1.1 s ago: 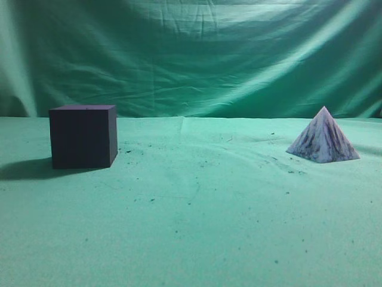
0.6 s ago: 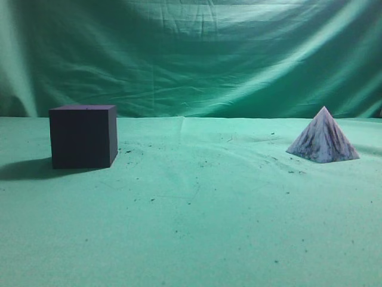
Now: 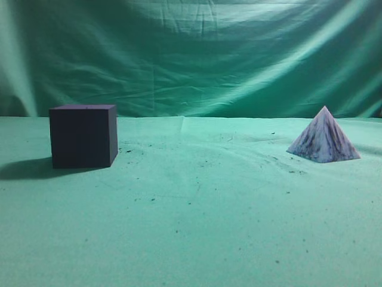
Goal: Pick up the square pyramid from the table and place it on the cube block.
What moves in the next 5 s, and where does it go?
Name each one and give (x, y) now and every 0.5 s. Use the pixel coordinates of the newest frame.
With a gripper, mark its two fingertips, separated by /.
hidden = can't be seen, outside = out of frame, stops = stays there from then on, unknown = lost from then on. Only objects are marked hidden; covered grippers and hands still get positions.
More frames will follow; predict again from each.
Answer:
marbled square pyramid: (324, 141) (324, 141) (324, 141) (324, 141) (324, 141) (323, 141) (303, 127) (230, 64) (156, 1) (133, 30) (109, 58)
black robot gripper: outside outside outside (316, 54)/(379, 71) (296, 116)/(352, 118) (294, 152)/(340, 146) (298, 155)/(335, 147) outside outside outside outside

